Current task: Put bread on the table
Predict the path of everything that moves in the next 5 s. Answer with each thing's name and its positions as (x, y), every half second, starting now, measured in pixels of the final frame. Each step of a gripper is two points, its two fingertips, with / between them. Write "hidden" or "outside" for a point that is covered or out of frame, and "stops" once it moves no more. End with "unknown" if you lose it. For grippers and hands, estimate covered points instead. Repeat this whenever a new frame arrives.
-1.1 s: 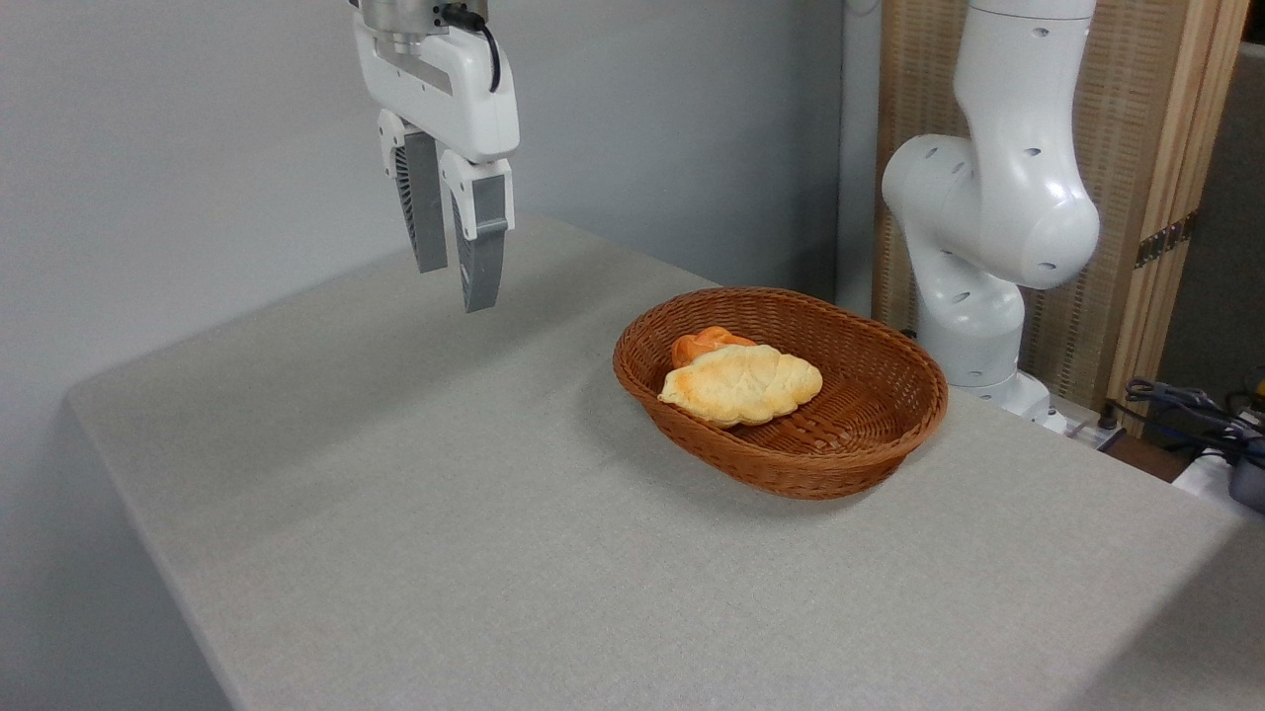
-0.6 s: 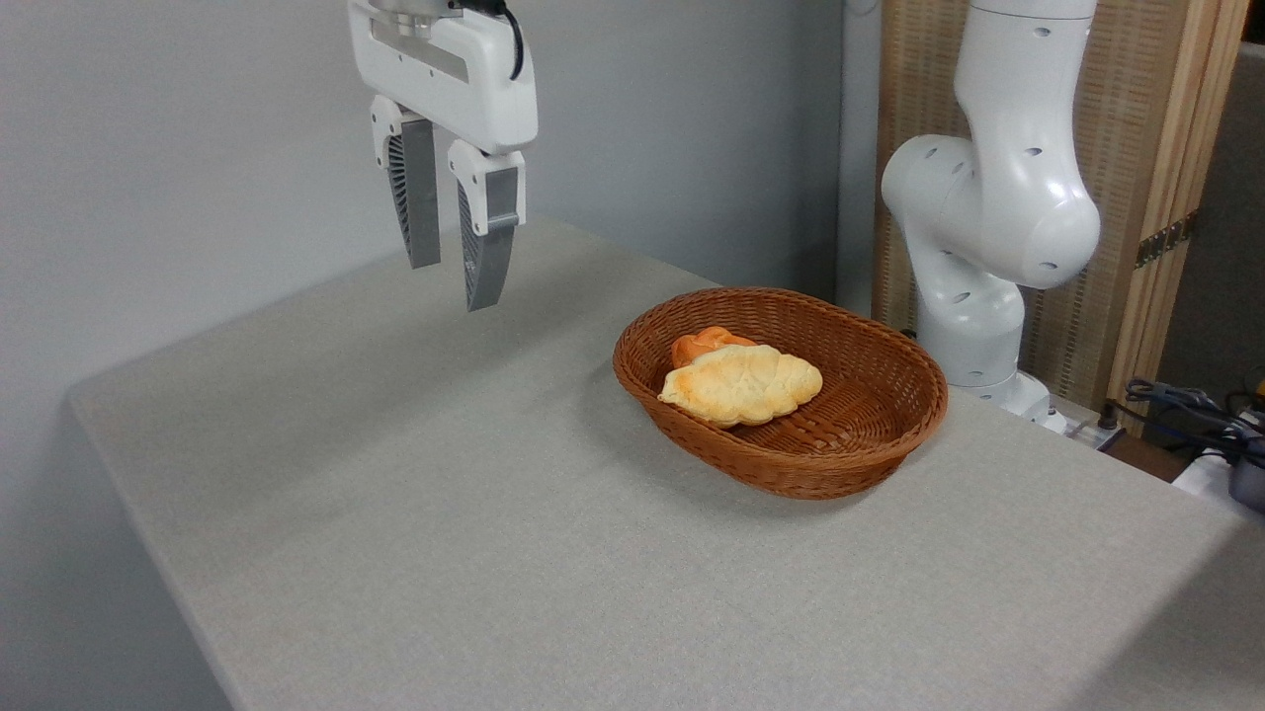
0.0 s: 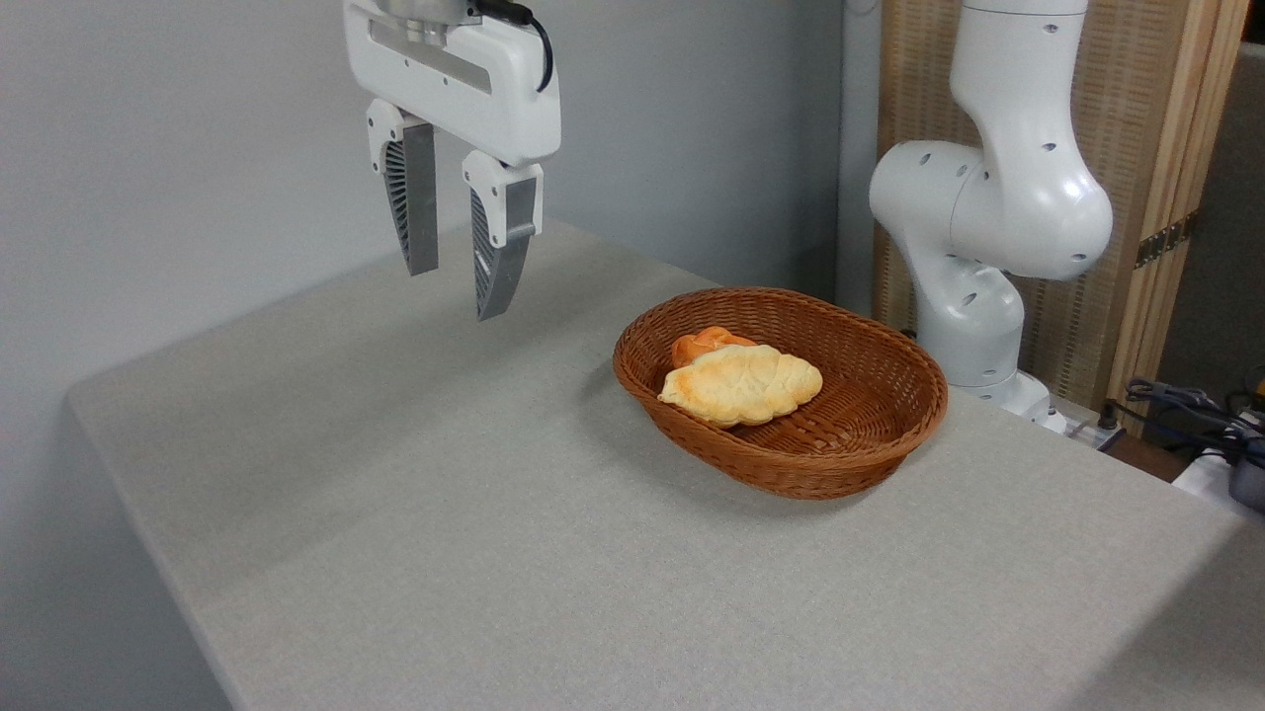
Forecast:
long pale yellow bread: (741, 385) (741, 385) (741, 385) (742, 386) (743, 386) (745, 387) (747, 386) (672, 360) (577, 328) (550, 387) (500, 438)
white gripper with gray fingers: (423, 273)/(492, 316) (425, 271)/(493, 314) (508, 295)/(570, 337) (595, 328)/(648, 366) (651, 354)/(689, 386) (706, 380)/(731, 407) (716, 384)/(736, 406) (644, 352)/(658, 372) (555, 312)/(561, 332) (533, 377)/(536, 398) (517, 404)/(525, 435)

